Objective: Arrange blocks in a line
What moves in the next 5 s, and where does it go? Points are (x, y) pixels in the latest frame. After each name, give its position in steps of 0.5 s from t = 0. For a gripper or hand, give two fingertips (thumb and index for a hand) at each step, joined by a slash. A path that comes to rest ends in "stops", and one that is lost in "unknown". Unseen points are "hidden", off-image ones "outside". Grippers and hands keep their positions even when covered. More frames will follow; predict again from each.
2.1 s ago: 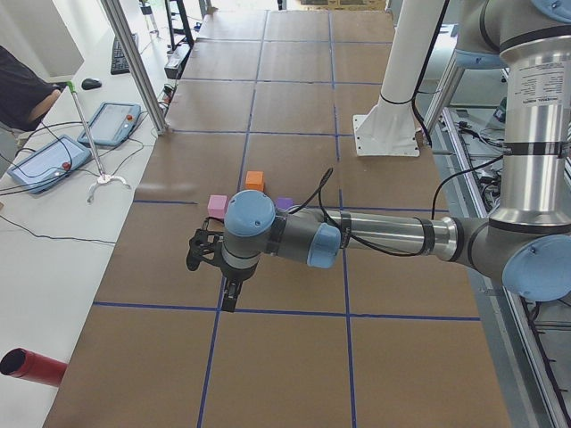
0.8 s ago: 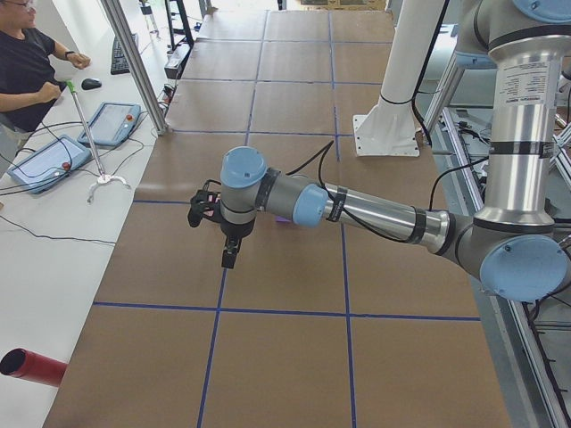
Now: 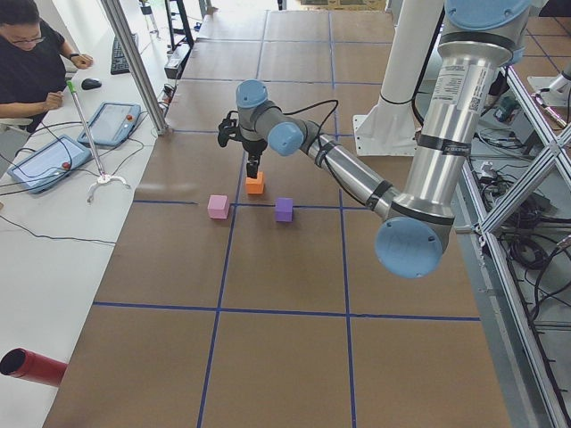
orange block: (255, 183) (255, 183) (255, 183) (255, 183) (255, 183) (255, 183) (255, 183) (255, 183) (253, 182) (249, 180) (245, 173)
human hand on the left: (61, 94)/(62, 99) (66, 83)/(69, 87) (72, 72)/(75, 76) (77, 61)/(82, 64) stops
human hand on the right: (84, 67)/(90, 65) (75, 49)/(79, 45) (66, 31)/(67, 25) (57, 13)/(56, 5) (56, 12)/(56, 3) (57, 12)/(56, 3) (57, 12)/(56, 3) (57, 12)/(56, 3) (57, 12)/(56, 3) (57, 12)/(56, 3) (53, 11)/(51, 2)
robot's left gripper: (254, 179)/(259, 157) (254, 180)/(260, 160) (262, 185)/(266, 167) (263, 187)/(267, 170) (260, 190)/(265, 173) (258, 192)/(263, 175) (253, 192)/(258, 175) (252, 192)/(256, 175) (252, 189)/(255, 178) (246, 187)/(249, 176) (244, 173)/(246, 162)

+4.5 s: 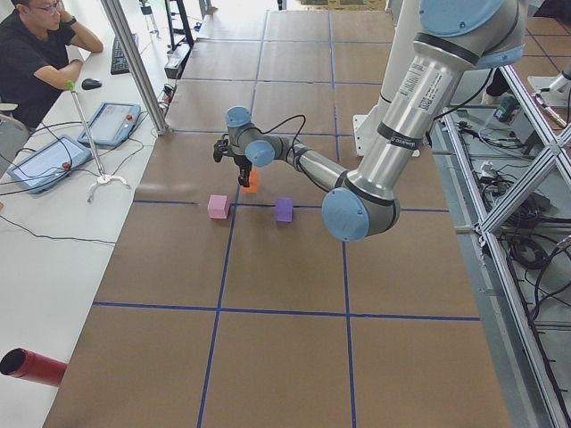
orange block: (250, 181) (246, 173) (241, 167) (236, 182) (230, 197) (231, 203) (235, 204) (242, 202) (250, 206) (253, 208) (254, 209)
human hand on the right: (57, 12)/(56, 3) (53, 11)/(51, 2) stops
robot's left gripper: (247, 187)/(250, 177) (244, 174)/(246, 164) (237, 172)/(241, 161) (228, 188)/(233, 177) (226, 203)/(230, 192) (226, 211)/(229, 199) (230, 210)/(232, 198) (239, 208)/(241, 196) (247, 211)/(249, 199) (251, 214)/(253, 203) (252, 216)/(254, 204)

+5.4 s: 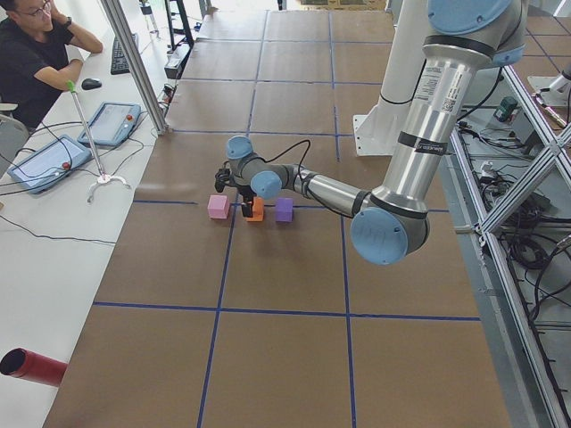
robot's left gripper: (250, 217)/(254, 198) (250, 209)/(254, 190) (236, 202)/(244, 182) (203, 230)/(217, 208) (208, 305)/(221, 274) (217, 330)/(229, 297) (218, 328)/(230, 295) (215, 326)/(227, 293) (210, 325)/(224, 293) (207, 312)/(218, 280) (210, 314)/(219, 282)

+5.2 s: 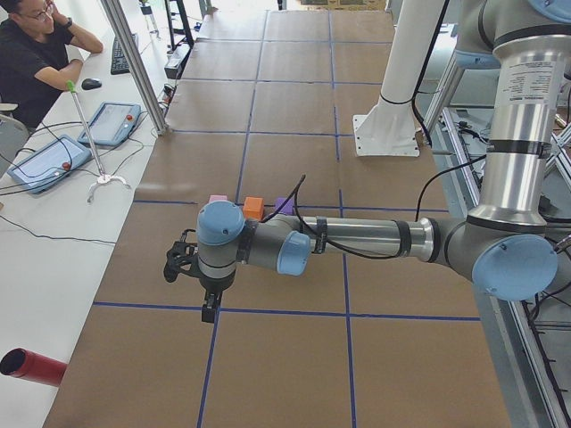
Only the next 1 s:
robot's left gripper: (211, 316)/(220, 284) (219, 330)/(225, 296) (227, 338)/(233, 304)

